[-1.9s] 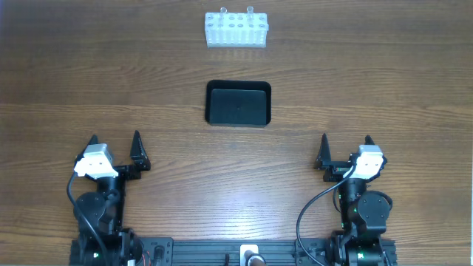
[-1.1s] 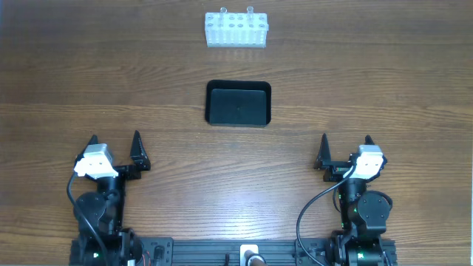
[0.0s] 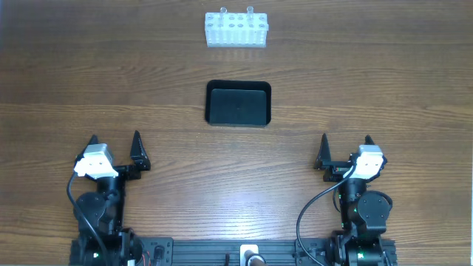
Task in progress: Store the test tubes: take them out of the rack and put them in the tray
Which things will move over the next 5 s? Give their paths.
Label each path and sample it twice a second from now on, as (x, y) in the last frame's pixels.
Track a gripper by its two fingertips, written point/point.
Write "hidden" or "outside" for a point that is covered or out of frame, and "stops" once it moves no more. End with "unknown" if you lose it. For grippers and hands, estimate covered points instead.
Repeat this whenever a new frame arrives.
robot's left gripper: (98, 136)/(137, 132) (98, 135)/(136, 131) (83, 120)/(126, 116) (78, 55)/(129, 57) (156, 8)/(200, 16) outside (205, 7)/(239, 7) (208, 7)/(241, 9) (208, 9)/(240, 14) (216, 13)/(232, 15) (222, 14)/(225, 14)

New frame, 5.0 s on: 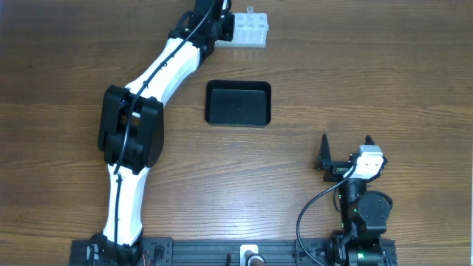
clear glass test tube: hidden hidden (221, 24) (217, 20) (211, 36) (211, 80) (217, 98) (219, 102) (216, 104) (217, 104) (223, 105)
robot's left gripper: (222, 14)/(225, 14) (222, 14)/(226, 14) (222, 9)/(225, 9) outside (209, 6)/(213, 7) (209, 67)/(213, 67) (219, 84)/(223, 84) (222, 85)/(226, 85) (219, 90)/(222, 90) (219, 90)/(222, 90) (217, 85)/(228, 84)

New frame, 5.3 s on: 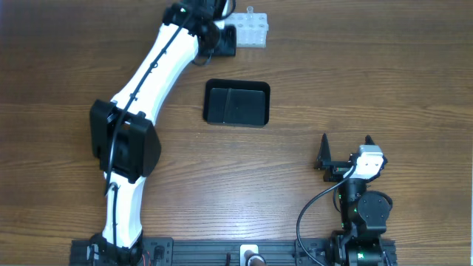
clear glass test tube: (227, 106) (226, 106) (224, 105) (220, 104) (216, 104) stops
clear glass test tube: hidden (224, 21) (224, 21) (224, 21) (224, 21) (224, 21) (224, 21) (224, 21) (222, 17) (218, 13) (217, 32)
robot's left gripper: (218, 49)/(234, 49) outside (212, 1)/(235, 2) (214, 1)/(238, 3) outside/(237, 2) (215, 3)/(236, 5) (223, 4)/(227, 4) (223, 4)/(227, 5) (222, 4)/(225, 5) outside (222, 26)/(226, 26)

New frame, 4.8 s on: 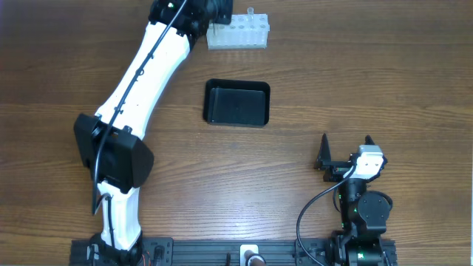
clear glass test tube: (215, 19) (219, 52) (224, 85) (225, 97) (225, 103) (226, 103) (229, 103) stops
robot's left gripper: outside (223, 60)/(227, 60) (225, 69)/(229, 68) (226, 79)/(230, 79) (226, 85)/(230, 85) (227, 86)/(231, 86) (228, 88)/(235, 88) (223, 55)/(237, 55) (184, 38)/(218, 37) (132, 69)/(176, 63) (87, 93)/(126, 82)

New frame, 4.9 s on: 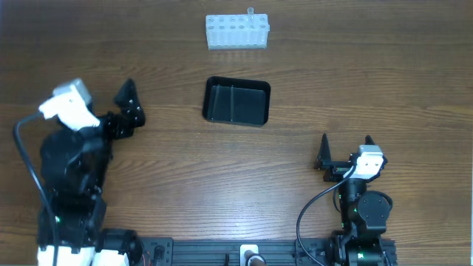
robot's left gripper: (93, 89)/(133, 79) (71, 110)/(109, 105) (82, 129)/(117, 122) (99, 138)/(133, 130) stops
robot's right gripper: (326, 135)/(366, 136) (326, 135)/(366, 136) (326, 135)/(366, 136) (326, 135)/(366, 136) (326, 135)/(366, 136) (326, 135)/(366, 136) (326, 135)/(366, 136) (325, 136)/(366, 136) (355, 137)/(402, 145) (370, 96)/(425, 101) (331, 35)/(386, 31)

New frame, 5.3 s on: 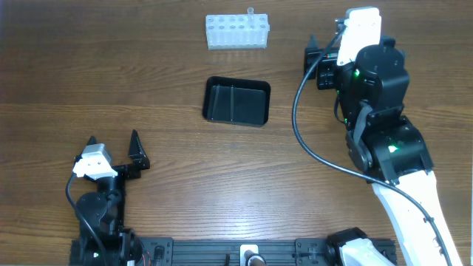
robot's right gripper: (311, 38)/(363, 30) (286, 24)/(334, 13) (264, 16)/(308, 4) (246, 5)/outside (240, 6)/(276, 0) (239, 15)/(269, 11) (238, 17)/(267, 14) (241, 18)/(264, 16) (242, 18)/(263, 16) (246, 19)/(259, 18) (251, 19)/(255, 18)

